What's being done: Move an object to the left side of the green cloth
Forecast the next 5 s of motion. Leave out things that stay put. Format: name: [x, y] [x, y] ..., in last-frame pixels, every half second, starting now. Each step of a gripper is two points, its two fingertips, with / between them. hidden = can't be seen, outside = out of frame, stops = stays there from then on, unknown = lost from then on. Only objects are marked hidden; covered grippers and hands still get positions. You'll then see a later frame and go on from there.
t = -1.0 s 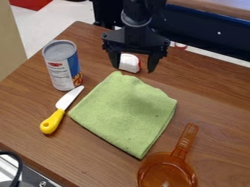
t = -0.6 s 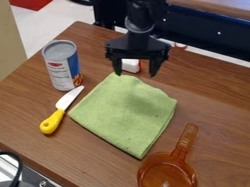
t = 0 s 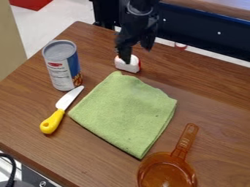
red and white toy sushi: [128, 63] [128, 63] [128, 63] [128, 63] [130, 58] [132, 47] [119, 69] [101, 98] [93, 126] [90, 141] [90, 143]
black robot gripper: [127, 64]/[149, 51] [126, 68]/[137, 53] [123, 69]/[132, 54] [125, 72]/[131, 60] [128, 66]/[132, 58] [131, 56]/[135, 47] [115, 79]/[126, 69] [94, 111]/[113, 100] [86, 140]/[106, 128] [83, 154]/[104, 142] [86, 141]/[110, 127]

